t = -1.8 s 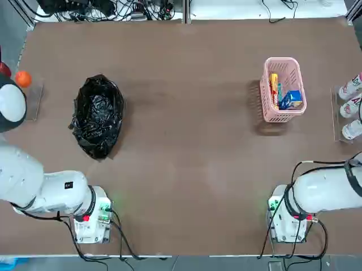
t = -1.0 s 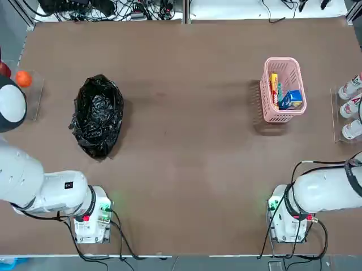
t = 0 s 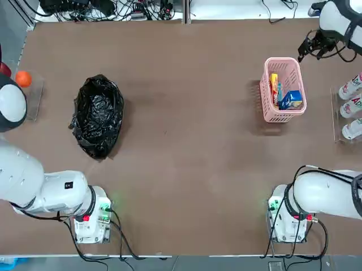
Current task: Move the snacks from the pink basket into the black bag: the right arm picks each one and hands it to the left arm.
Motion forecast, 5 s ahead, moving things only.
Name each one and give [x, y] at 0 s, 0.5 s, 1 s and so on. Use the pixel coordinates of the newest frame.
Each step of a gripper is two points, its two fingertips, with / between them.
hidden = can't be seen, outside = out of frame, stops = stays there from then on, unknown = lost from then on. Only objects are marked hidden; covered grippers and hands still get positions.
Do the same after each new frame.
right gripper: [299, 62]/[318, 59] [297, 74]/[315, 72] [295, 84]/[312, 83] [294, 90]/[310, 90] [292, 93]/[308, 93] [291, 94]/[306, 95] [288, 94]/[303, 96] [286, 95]/[300, 97] [285, 96]/[298, 98] stops

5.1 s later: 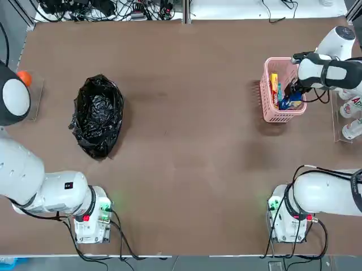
blue cookie box: [290, 103] [289, 103] [289, 102] [291, 99] [293, 95] [297, 82] [293, 67] [269, 59] [237, 47] [206, 38] [182, 32]
left gripper: outside outside outside outside [57, 14]/[66, 6] [58, 16]/[67, 7] [60, 19]/[70, 10] [70, 26]/[79, 16] [89, 28]/[95, 17] [107, 31]/[112, 18] [125, 30]/[129, 17]
right gripper: [286, 97]/[297, 98] [286, 97]/[295, 98] [288, 97]/[295, 97] [290, 91]/[297, 91] [293, 83]/[300, 84] [298, 69]/[305, 68] [296, 52]/[303, 52] [274, 42]/[282, 42] [245, 30]/[252, 34] [215, 21]/[221, 28] [191, 16]/[198, 25]

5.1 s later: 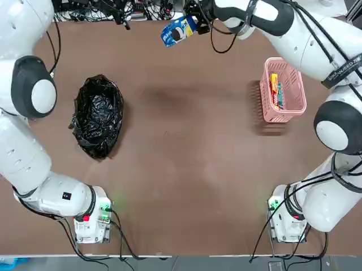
blue cookie box: [179, 30] [166, 26] [160, 29] [155, 33] [155, 35] [155, 35] [145, 34] [124, 46] [97, 68] [91, 91] [94, 95]
left gripper: [129, 29]/[132, 16] [139, 33]/[146, 18] [142, 35]/[151, 20] [143, 37]/[153, 22] [145, 37]/[153, 24] [145, 36]/[151, 26] [136, 36]/[141, 26] [116, 45]/[123, 36] [89, 66]/[98, 58] [84, 88]/[94, 82] [86, 93]/[97, 86]
right gripper: [187, 16]/[194, 25] [175, 14]/[182, 24] [169, 18]/[175, 28] [163, 23]/[169, 32] [163, 24]/[169, 34] [162, 21]/[170, 36] [158, 18]/[167, 38] [168, 12]/[177, 32] [185, 15]/[197, 28] [210, 24]/[225, 27] [239, 28]/[255, 25]

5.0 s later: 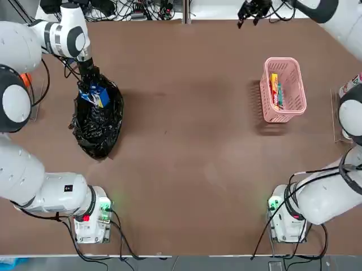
blue cookie box: [94, 95] [97, 92] [101, 92] [105, 98] stops
left gripper: [86, 93]/[97, 86] [89, 90]/[100, 84] [90, 88]/[103, 82] [89, 84]/[106, 78] [89, 68]/[104, 57] [88, 51]/[101, 36] [77, 35]/[90, 21] [63, 19]/[75, 7] stops
right gripper: [239, 28]/[255, 25] [258, 46]/[273, 43] [267, 62]/[282, 60] [272, 71]/[287, 70] [275, 76]/[290, 75] [278, 81]/[292, 81] [276, 87]/[289, 87] [272, 89]/[282, 90] [271, 89]/[279, 91] stops

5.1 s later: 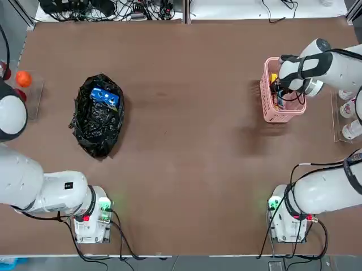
yellow chip bag: [274, 93] [274, 93] [275, 93] [275, 93] [275, 93] [275, 93] [276, 92] [277, 90] [278, 88] [281, 86] [285, 81]
right gripper: [271, 91]/[279, 93] [272, 92]/[279, 93] [272, 93]/[279, 93] [273, 93]/[278, 94] [273, 94]/[278, 94] [274, 94]/[277, 94] [274, 93]/[277, 93] [274, 91]/[277, 91] [275, 89]/[278, 88] [279, 86]/[282, 86] [283, 81]/[287, 81]

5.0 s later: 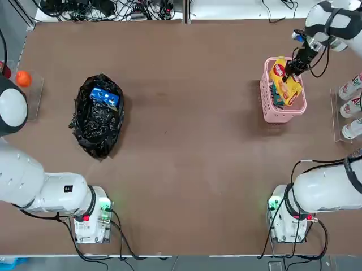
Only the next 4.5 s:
yellow chip bag: [285, 81] [287, 66] [273, 54] [245, 45] [214, 33] [183, 33] [168, 35] [159, 40] [151, 46] [145, 51]
left gripper: [57, 13]/[70, 2] [63, 16]/[73, 5] [70, 18]/[79, 6] [77, 19]/[84, 7] [89, 20]/[95, 8] [101, 23]/[105, 10] [102, 26]/[107, 12] [105, 29]/[112, 15] [109, 33]/[119, 18] [112, 36]/[124, 21]
right gripper: [283, 81]/[287, 81] [285, 66]/[288, 66] [271, 55]/[275, 56] [244, 45]/[247, 46] [211, 33]/[214, 34] [181, 34]/[184, 36] [166, 37]/[169, 38] [157, 43]/[160, 44] [150, 49]/[153, 50] [144, 54]/[147, 55]

